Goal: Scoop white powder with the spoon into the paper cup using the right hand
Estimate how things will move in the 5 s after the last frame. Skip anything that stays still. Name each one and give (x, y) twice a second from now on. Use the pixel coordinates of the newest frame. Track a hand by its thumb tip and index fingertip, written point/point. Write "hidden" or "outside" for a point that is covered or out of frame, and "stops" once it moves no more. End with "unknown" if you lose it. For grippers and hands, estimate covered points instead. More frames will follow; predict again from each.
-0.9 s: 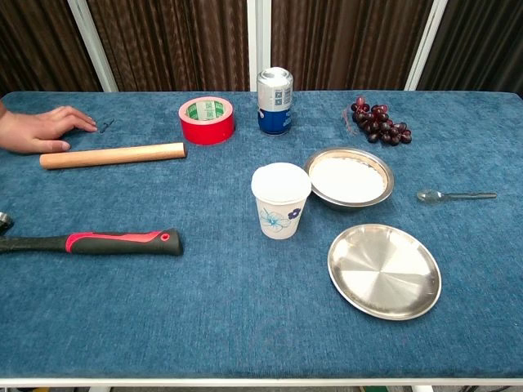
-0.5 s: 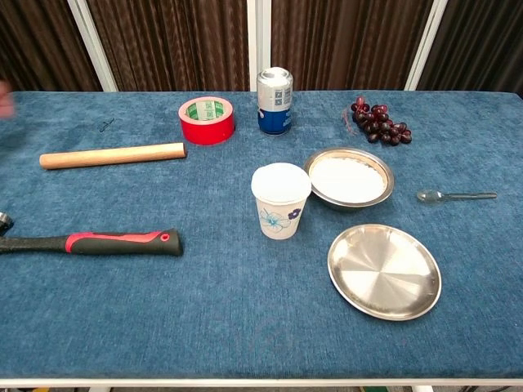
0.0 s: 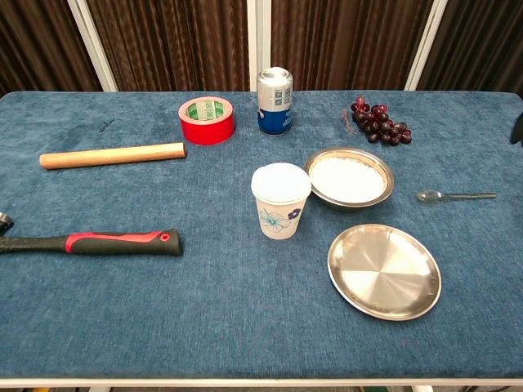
clear plastic spoon: (453, 196) (453, 196) (452, 197) (451, 197) (453, 197) (435, 154) (372, 158) (346, 165) (351, 162) (366, 156) (353, 140)
right robot hand: (521, 163)/(513, 142) (485, 195)/(467, 173) (473, 199)/(462, 184) (463, 201)/(458, 191) (465, 202)/(459, 192) (451, 156)/(444, 148) (390, 151)/(382, 146) (364, 155)/(355, 152) (370, 150)/(362, 146) (387, 153)/(382, 147) (373, 140)/(367, 135)

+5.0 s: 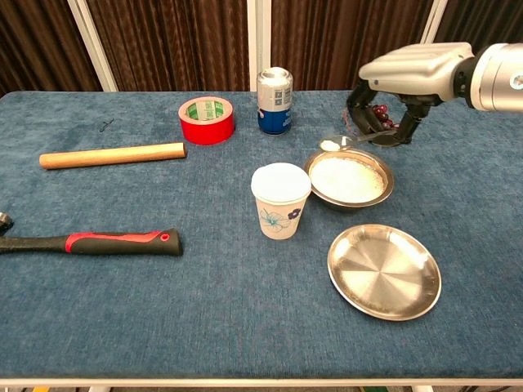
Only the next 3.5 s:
clear plastic spoon: (353, 140) (312, 150) (288, 155) (282, 156) (286, 154) (331, 151) (391, 212) (387, 257)
right robot hand: (373, 140)/(367, 135) (332, 140)/(322, 135) (306, 131)/(293, 128) (293, 131)/(278, 131) (299, 128)/(285, 127) (354, 141)/(343, 134) (407, 211)/(400, 202) (401, 252)/(393, 243)

